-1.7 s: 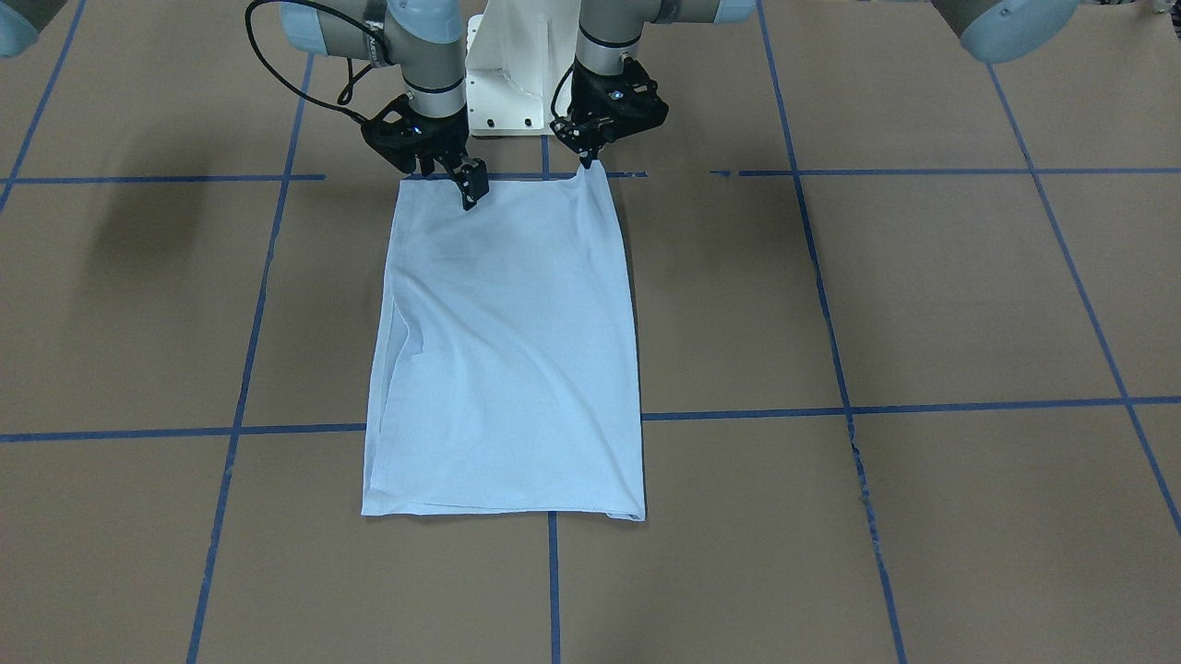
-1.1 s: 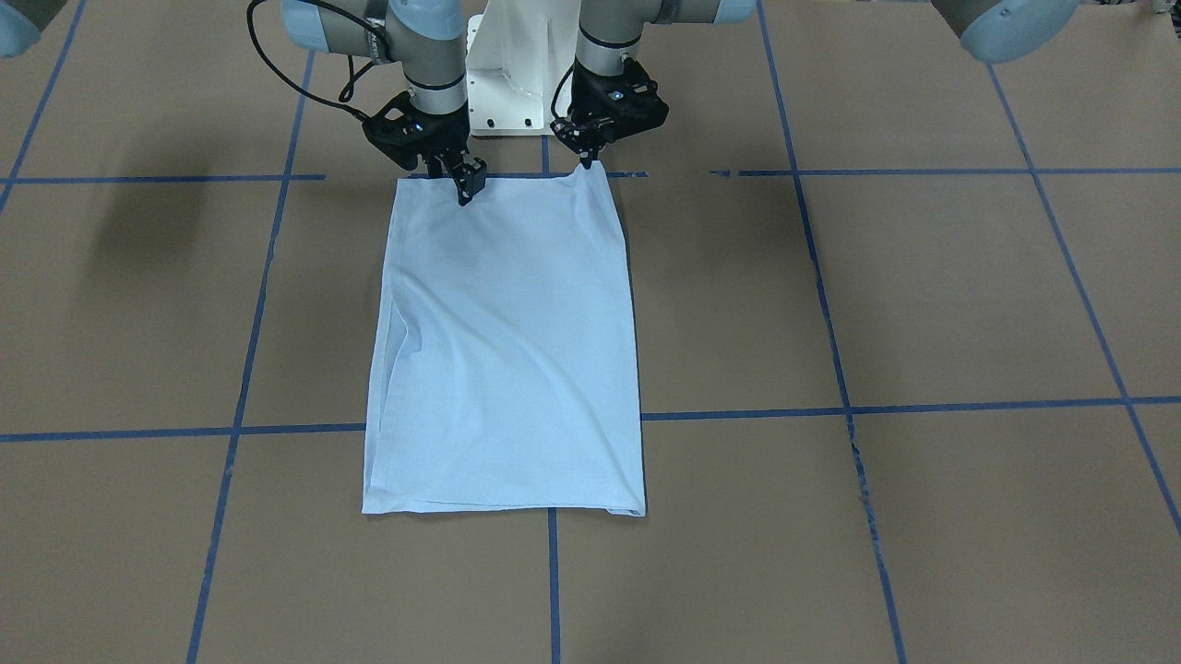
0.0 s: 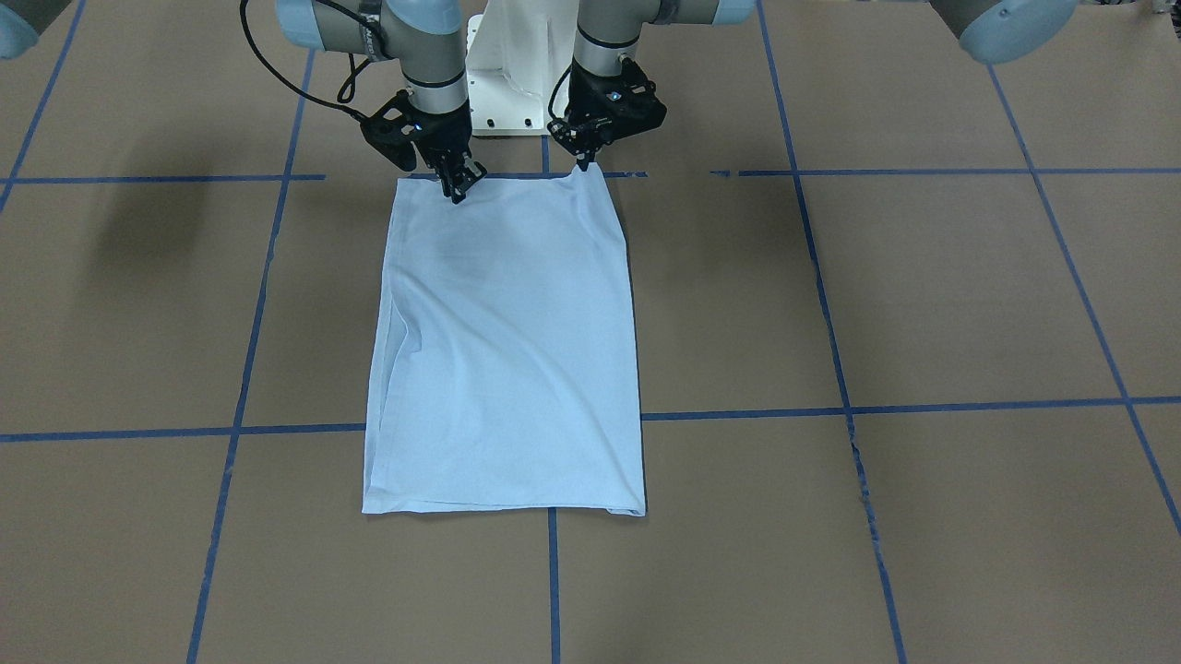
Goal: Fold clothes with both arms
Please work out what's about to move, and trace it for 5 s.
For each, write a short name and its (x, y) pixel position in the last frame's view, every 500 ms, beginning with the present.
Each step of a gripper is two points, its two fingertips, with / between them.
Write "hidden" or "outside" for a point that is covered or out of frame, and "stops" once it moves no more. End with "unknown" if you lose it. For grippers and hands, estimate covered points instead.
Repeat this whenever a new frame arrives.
light blue shirt: (506, 350) (506, 350) (506, 350) (506, 350) (504, 346) (502, 341) (502, 343) (505, 311) (507, 280) (509, 256) (507, 280)
robot's left gripper: (585, 169)/(584, 169) (585, 170)/(584, 170) (585, 170)/(584, 170) (585, 170)/(584, 170) (585, 170)/(584, 170) (584, 170)/(583, 170) (581, 167)/(580, 168) (582, 146)/(581, 146) (591, 94)/(590, 94) (596, 75)/(595, 75) (592, 146)/(591, 146)
robot's right gripper: (457, 200)/(454, 197) (471, 204)/(439, 179) (472, 204)/(432, 174) (471, 206)/(435, 178) (467, 204)/(444, 186) (460, 198)/(457, 196) (465, 192)/(462, 190) (467, 175)/(465, 174) (476, 118)/(474, 117) (478, 109)/(476, 108) (466, 169)/(463, 168)

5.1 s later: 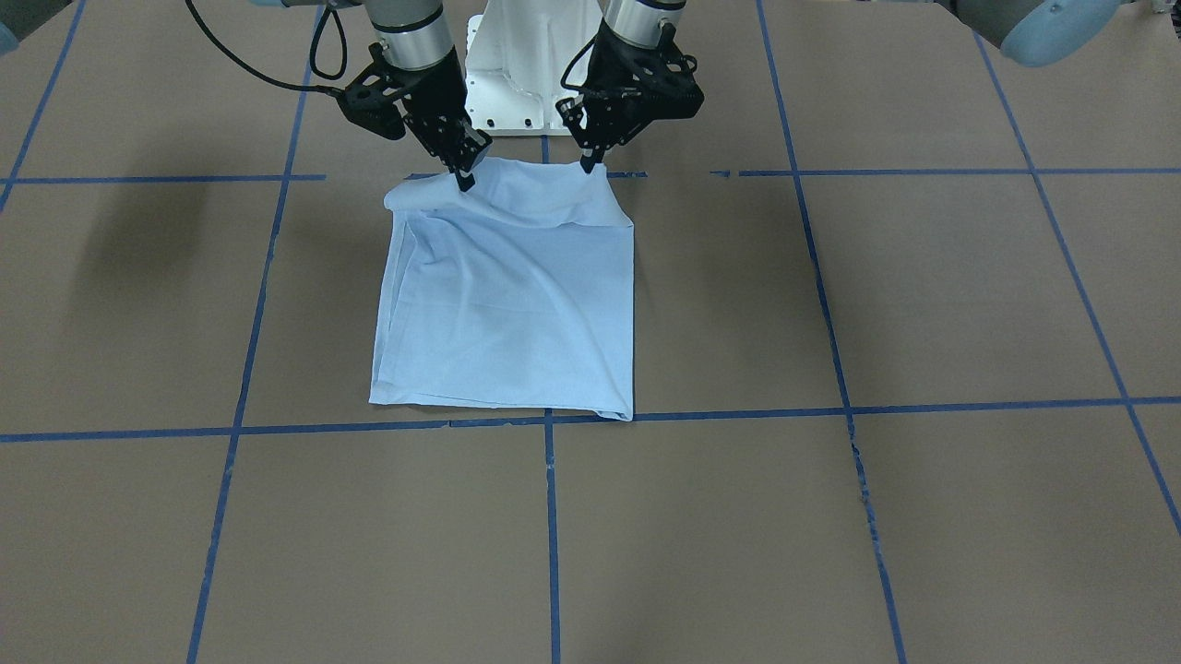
light blue shirt: (506, 293) (504, 312) (502, 330) (503, 339) stops
robot's left gripper: (589, 173)/(587, 173) (585, 264)/(584, 264) (587, 322)/(586, 322) (591, 358)/(590, 359) (628, 395)/(598, 404) (675, 410)/(611, 422) (695, 364)/(631, 367) (695, 354)/(630, 356) (689, 346)/(624, 345) (683, 341)/(617, 339) (678, 340)/(612, 337)
robot's right gripper: (467, 191)/(465, 190) (452, 283)/(450, 281) (449, 331)/(447, 329) (456, 353)/(452, 350) (440, 436)/(406, 407) (442, 451)/(391, 412) (471, 378)/(410, 350) (487, 352)/(423, 332) (461, 369)/(395, 356) (441, 384)/(374, 372) (413, 407)/(342, 396)

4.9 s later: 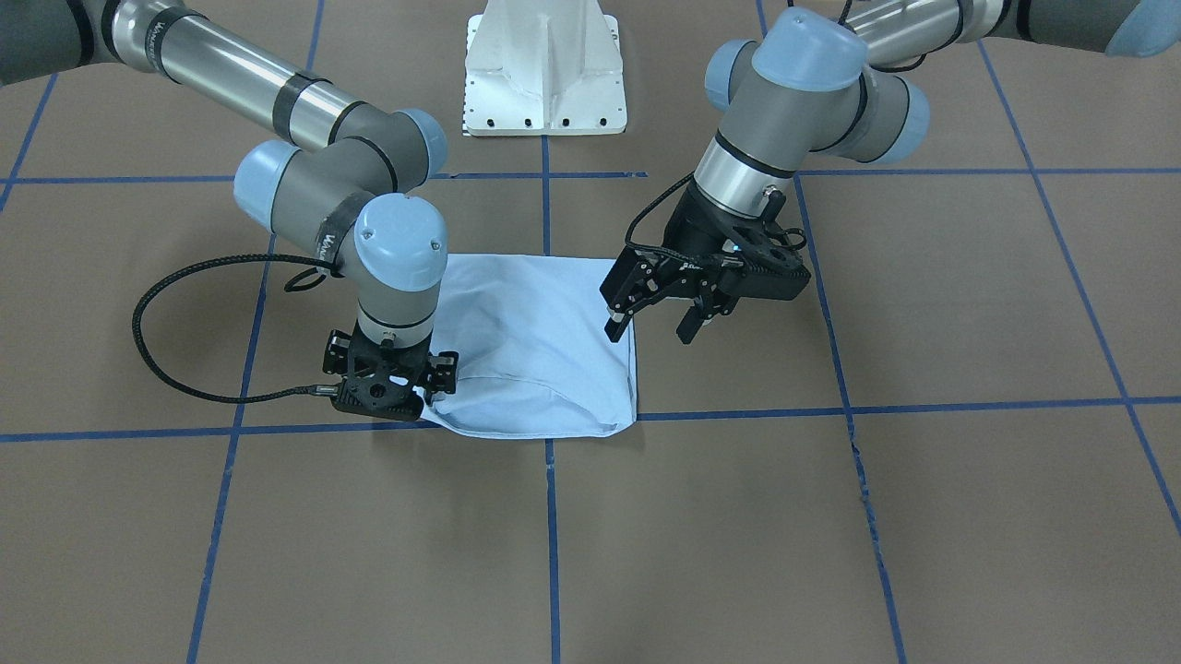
robot's left gripper: (679, 340)/(613, 337) (678, 341)/(612, 338) (717, 353)/(646, 349) (897, 375)/(817, 371) (1140, 347)/(1042, 337) outside/(1143, 242) outside/(1138, 225) outside outside stops
robot's right gripper: (426, 397)/(357, 386) (377, 425)/(304, 417) (333, 448)/(251, 442) (88, 454)/outside outside outside outside outside outside outside outside

